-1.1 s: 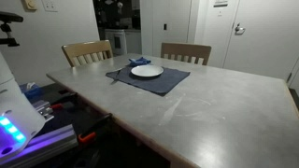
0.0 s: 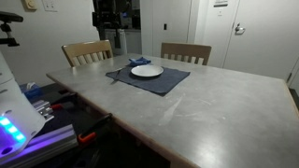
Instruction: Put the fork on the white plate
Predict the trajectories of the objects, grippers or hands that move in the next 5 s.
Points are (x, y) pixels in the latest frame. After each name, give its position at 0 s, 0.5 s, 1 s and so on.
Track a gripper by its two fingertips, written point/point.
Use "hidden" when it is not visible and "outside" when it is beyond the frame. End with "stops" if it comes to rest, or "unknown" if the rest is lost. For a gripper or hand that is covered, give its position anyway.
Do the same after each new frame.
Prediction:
gripper: (118, 37)/(103, 36) (118, 39)/(102, 38) (121, 40)/(105, 41) (121, 52)/(105, 54) (118, 65)/(103, 66) (116, 72)/(100, 72) (119, 73)/(103, 72) (119, 70)/(104, 71) (118, 71)/(103, 72) (118, 72)/(104, 72) (118, 74)/(103, 74)

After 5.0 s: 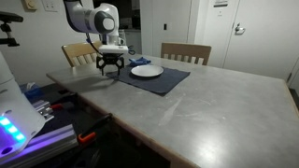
metal fork: (116, 77) (116, 77) (116, 77) (116, 77) (115, 77) (115, 76) (116, 76) (122, 74) (129, 68) (139, 67) (142, 67)
gripper: (118, 74)/(103, 74) (117, 75)/(108, 75) (122, 75)/(107, 76) (119, 77)/(111, 78) (116, 77)/(114, 77) (115, 77)/(114, 77) (117, 76)/(116, 76) (124, 74)/(123, 74) (131, 68)/(130, 68) (140, 67)/(139, 67) (144, 68)/(143, 68)

